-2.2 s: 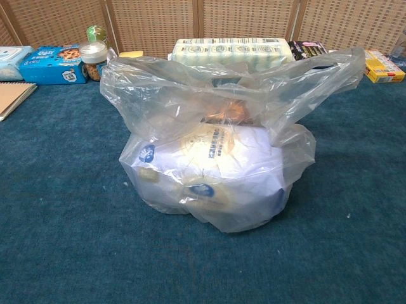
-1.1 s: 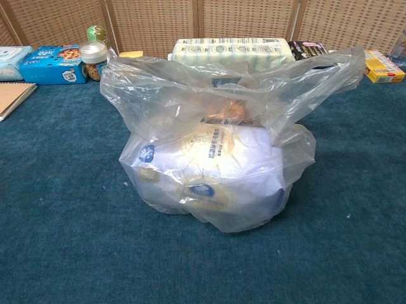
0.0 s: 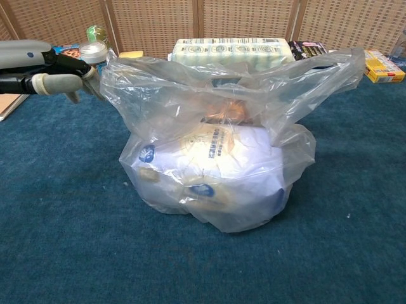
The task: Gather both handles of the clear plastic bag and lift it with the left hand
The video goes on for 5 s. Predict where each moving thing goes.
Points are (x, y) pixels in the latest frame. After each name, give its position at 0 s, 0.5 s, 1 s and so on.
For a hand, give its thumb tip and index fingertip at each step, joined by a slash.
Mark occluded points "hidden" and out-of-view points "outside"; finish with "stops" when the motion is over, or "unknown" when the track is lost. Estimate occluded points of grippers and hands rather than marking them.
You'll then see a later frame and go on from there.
clear plastic bag with groceries: (222, 133) (223, 132) (224, 131) (224, 130) (224, 128) (225, 125) (225, 129) (223, 126) (218, 117) (213, 112) (211, 111)
left robot hand: (81, 83)/(105, 99) (114, 66)/(134, 78) (146, 37)/(166, 65) (162, 13)/(192, 49) (160, 0)/(208, 27) (133, 0)/(204, 0) (119, 0)/(209, 1) (129, 0)/(200, 2) (140, 0)/(178, 0) outside outside

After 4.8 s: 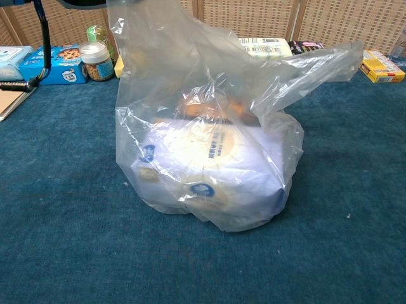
clear plastic bag with groceries: (212, 111) (210, 111) (209, 112) (207, 115) (208, 115) (208, 115) (207, 115) (204, 115) (209, 112) (213, 110) (217, 108)
right robot hand: outside outside (388, 87)/(374, 25) (350, 85)/(334, 25) (371, 84)/(356, 26) (370, 95)/(352, 39) (343, 98)/(333, 52) (315, 79)/(327, 54) (312, 53)/(331, 41) (313, 22)/(330, 11) outside

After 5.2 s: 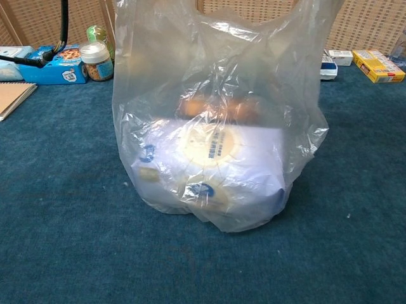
clear plastic bag with groceries: (218, 108) (213, 110) (213, 109) (221, 106) (227, 103) (226, 102) (227, 101) (229, 100) stops

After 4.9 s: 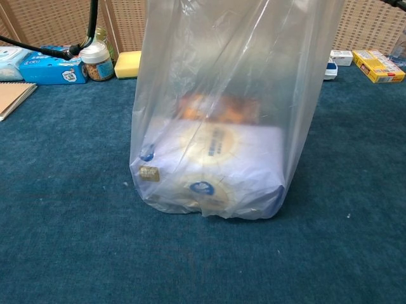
clear plastic bag with groceries: (230, 101) (232, 102) (234, 105) (236, 106) (236, 107) (233, 108) (232, 107) (230, 107) (231, 107) (238, 106) (240, 105)

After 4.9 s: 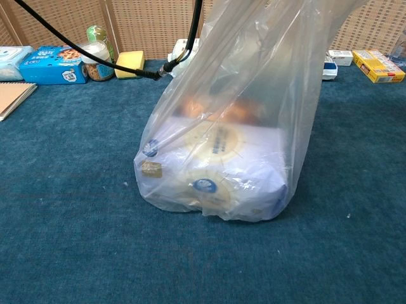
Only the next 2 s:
clear plastic bag with groceries: (242, 105) (231, 105) (222, 101) (231, 86) (243, 73)

